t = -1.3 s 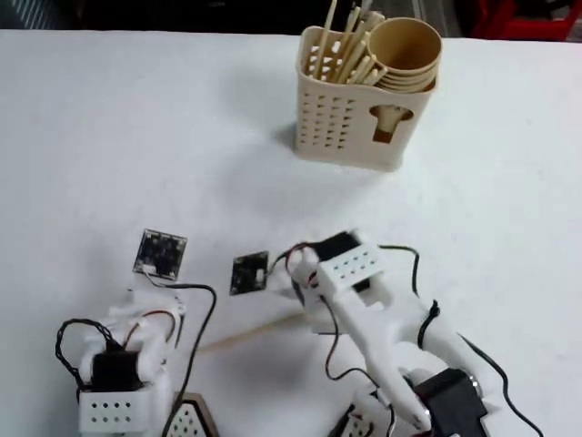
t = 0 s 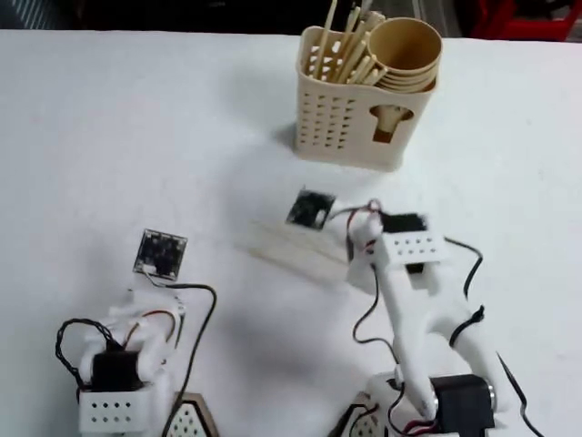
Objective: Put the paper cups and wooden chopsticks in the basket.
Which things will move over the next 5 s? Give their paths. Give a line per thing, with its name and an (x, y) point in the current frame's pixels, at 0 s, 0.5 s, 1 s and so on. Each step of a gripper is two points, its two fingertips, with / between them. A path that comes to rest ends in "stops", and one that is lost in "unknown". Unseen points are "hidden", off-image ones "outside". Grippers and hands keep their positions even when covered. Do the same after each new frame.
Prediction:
wooden chopstick: (311, 259) hidden hidden hidden (342, 62) stops
right gripper: (356, 277)/(359, 269) (343, 173)/(349, 168) (331, 69)/(338, 67) (329, 29)/(340, 29) (334, 32)/(351, 34) (343, 78)/(361, 79) (356, 152)/(369, 152) (369, 226)/(378, 225) (375, 273)/(382, 271) (378, 301)/(386, 300) (378, 301)/(386, 300)

